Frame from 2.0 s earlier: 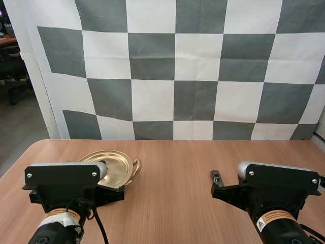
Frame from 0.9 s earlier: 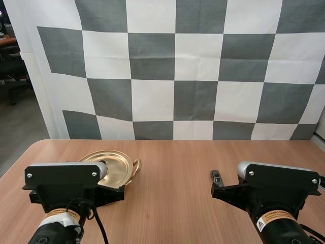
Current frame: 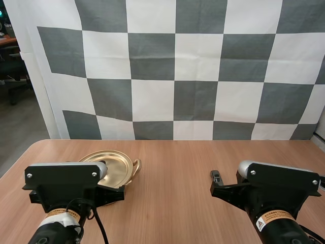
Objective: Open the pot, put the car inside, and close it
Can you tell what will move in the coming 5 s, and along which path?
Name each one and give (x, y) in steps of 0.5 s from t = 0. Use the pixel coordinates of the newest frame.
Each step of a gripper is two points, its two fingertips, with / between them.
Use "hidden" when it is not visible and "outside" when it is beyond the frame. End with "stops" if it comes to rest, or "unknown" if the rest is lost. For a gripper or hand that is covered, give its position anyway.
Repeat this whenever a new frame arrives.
robot's left gripper: (92, 172)/(92, 172) (93, 172)/(93, 172) (92, 163)/(92, 163) (75, 103)/(75, 103) (59, 38)/(59, 38) (84, 37)/(84, 37) (99, 152)/(99, 152) (95, 164)/(95, 164) (84, 149)/(97, 154) (76, 151)/(102, 158) (90, 150)/(116, 159)
robot's right gripper: (242, 174)/(242, 174) (241, 173)/(241, 173) (242, 164)/(242, 164) (250, 104)/(250, 104) (273, 59)/(273, 59) (243, 95)/(243, 95) (227, 138)/(227, 138) (226, 139)/(226, 139) (221, 138)/(221, 138) (219, 138)/(219, 138) (218, 139)/(218, 139)

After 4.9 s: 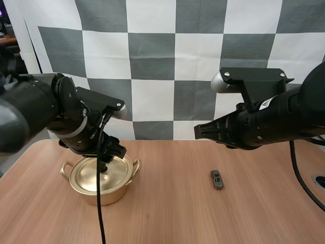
gold pot lid with black knob: (101, 172) (101, 172) (101, 172) (104, 171) (102, 145) (96, 117) (77, 74) (71, 57) stops
robot's left gripper: (85, 147)/(112, 157) (93, 163)/(117, 170) (87, 160)/(111, 168) (94, 163)/(117, 170) (102, 164)/(112, 166) (97, 102)/(108, 104) (76, 54)/(93, 58) (60, 48)/(79, 53) stops
robot's right gripper: (218, 138)/(219, 138) (218, 144)/(218, 144) (219, 144)/(219, 144) (219, 145)/(219, 145) (219, 145)/(219, 145) (227, 132)/(227, 132) (221, 146)/(221, 146) (218, 168)/(229, 165) (212, 164)/(236, 156) (201, 183)/(221, 175) (211, 171)/(232, 163)

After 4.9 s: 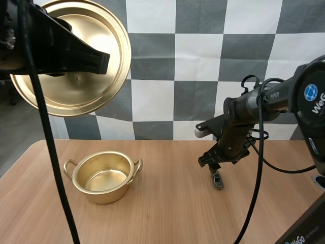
gold pot lid with black knob: (70, 58) (70, 58) (70, 59) (70, 59) (49, 55) (13, 57) (0, 63) (0, 71) (0, 74) stops
small gray toy car: (217, 179) (217, 179) (219, 180) (219, 170) (210, 135) (160, 135) (129, 156) (110, 168) (104, 176) (107, 178) (106, 180)
robot's left gripper: (59, 47)/(79, 53) (59, 47)/(79, 53) (60, 48)/(79, 54) (60, 48)/(79, 54) (42, 44)/(64, 51) outside outside outside outside outside outside
robot's right gripper: (212, 171)/(233, 163) (210, 180)/(230, 172) (210, 184)/(227, 177) (214, 184)/(223, 180) (200, 130)/(210, 126) (144, 120)/(153, 118) (118, 153)/(126, 148) (98, 164)/(106, 159) (92, 178)/(99, 172) (98, 179)/(104, 173) (94, 180)/(101, 174)

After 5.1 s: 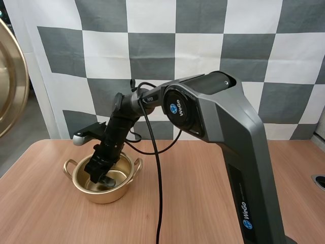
gold pot lid with black knob: (0, 75) (0, 75) (0, 75) (4, 85) (28, 127) (64, 145) (94, 161) (99, 164) (102, 167) (103, 169) (102, 170)
robot's left gripper: outside outside outside outside (33, 123)/(51, 129) (78, 125)/(90, 129) (94, 156)/(103, 159) (97, 155)/(106, 159) (101, 161)/(110, 164) (102, 162)/(111, 164) (95, 160)/(115, 170)
robot's right gripper: (93, 181)/(103, 173) (87, 181)/(102, 170) (91, 183)/(107, 172) (96, 125)/(113, 113) (158, 40)/(184, 29) outside outside outside outside outside outside

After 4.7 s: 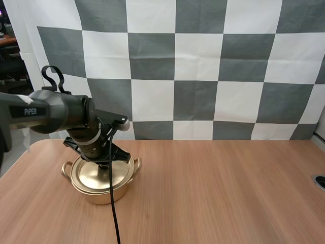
robot's left gripper: (101, 161)/(110, 164) (94, 160)/(115, 171) (87, 125)/(111, 134) (69, 78)/(99, 89) (65, 69)/(65, 69) (65, 62)/(65, 62) (68, 86)/(68, 86) (88, 150)/(88, 150) (93, 173)/(93, 173) stops
robot's right gripper: outside outside outside outside outside outside (300, 36)/(301, 36) (256, 87)/(256, 87) (242, 141)/(242, 141) (242, 172)/(242, 172) (242, 172)/(242, 172)

